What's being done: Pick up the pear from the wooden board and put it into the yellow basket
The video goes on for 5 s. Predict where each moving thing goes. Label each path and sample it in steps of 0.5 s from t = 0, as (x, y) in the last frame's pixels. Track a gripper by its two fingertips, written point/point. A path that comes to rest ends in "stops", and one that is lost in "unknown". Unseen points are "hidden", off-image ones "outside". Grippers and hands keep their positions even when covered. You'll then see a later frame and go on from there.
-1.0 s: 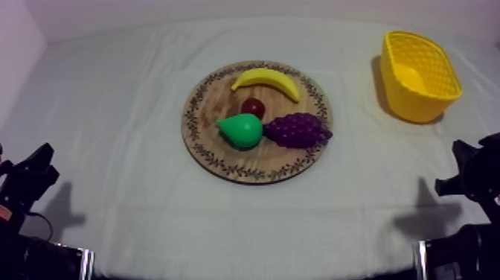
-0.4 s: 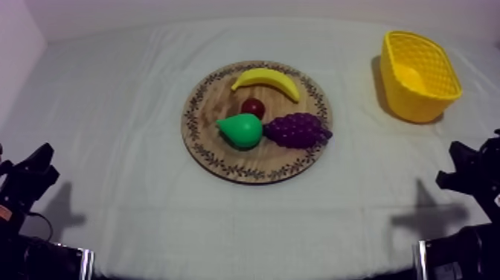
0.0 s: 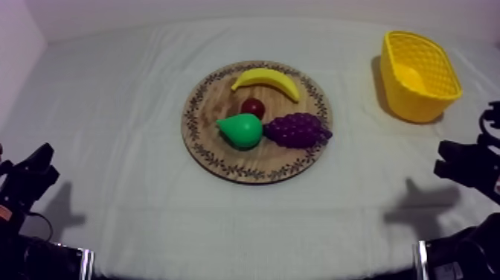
green pear: (241, 130) (241, 130) (241, 130) (241, 130) (241, 130) (241, 130) (241, 130) (241, 130) (241, 130) (243, 130) (245, 97)
red cherry: (252, 109) (252, 109) (252, 109) (252, 109) (252, 109) hidden hidden hidden (275, 106) (268, 95) (269, 94)
robot's right gripper: (435, 142)/(435, 141) (400, 132)/(401, 132) (349, 63)/(349, 63) (279, 38)/(280, 36) (259, 66)/(264, 51) (248, 104)/(262, 62) (237, 143)/(252, 102) (230, 146)/(246, 105) (229, 149)/(245, 113) (232, 147)/(243, 119) (234, 118)/(248, 88)

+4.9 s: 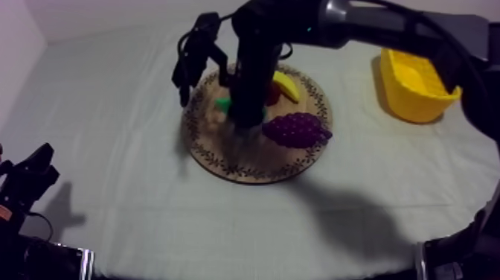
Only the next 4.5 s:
green pear: (242, 110) (257, 45) (353, 3) (427, 14) (429, 49) (405, 80) (411, 82) (417, 86) (423, 91) (423, 91)
robot's right gripper: (233, 128)/(246, 99) (252, 67)/(270, 37) (327, 9)/outside (399, 12)/(427, 10) (404, 50)/(431, 49) (396, 52)/(434, 50) (414, 18)/(445, 18) outside (478, 29)/(479, 29) (458, 114)/(458, 114)

